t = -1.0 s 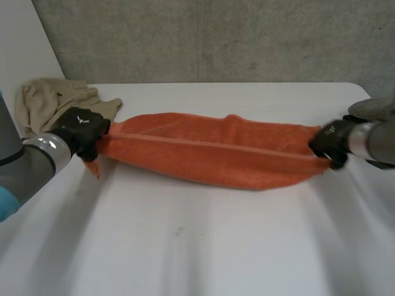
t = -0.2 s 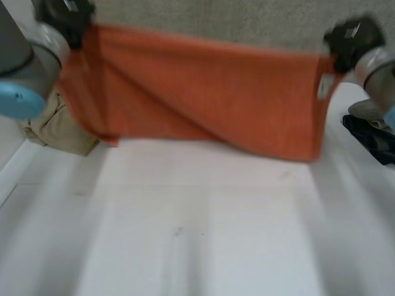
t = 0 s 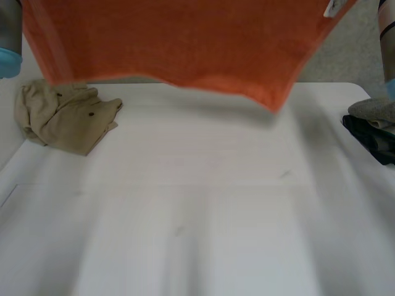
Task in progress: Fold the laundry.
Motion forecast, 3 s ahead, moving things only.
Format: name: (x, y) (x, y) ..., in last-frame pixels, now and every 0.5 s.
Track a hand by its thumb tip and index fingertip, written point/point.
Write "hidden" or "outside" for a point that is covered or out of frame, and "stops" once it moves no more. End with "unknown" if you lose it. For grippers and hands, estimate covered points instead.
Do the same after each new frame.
orange towel: (182, 30) (192, 113) (195, 142) (195, 143) (196, 141) (199, 146) (214, 171)
left robot hand: outside (79, 113)/(85, 97) (73, 165)/(84, 136) (110, 173)/(118, 136) (94, 169)/(97, 149) (72, 171)/(79, 156) (65, 204)/(80, 189)
right robot hand: outside (322, 116)/(319, 106) (323, 151)/(319, 142) (323, 154)/(319, 146) (325, 156)/(322, 148) (334, 170)/(329, 162) (370, 218)/(357, 210)

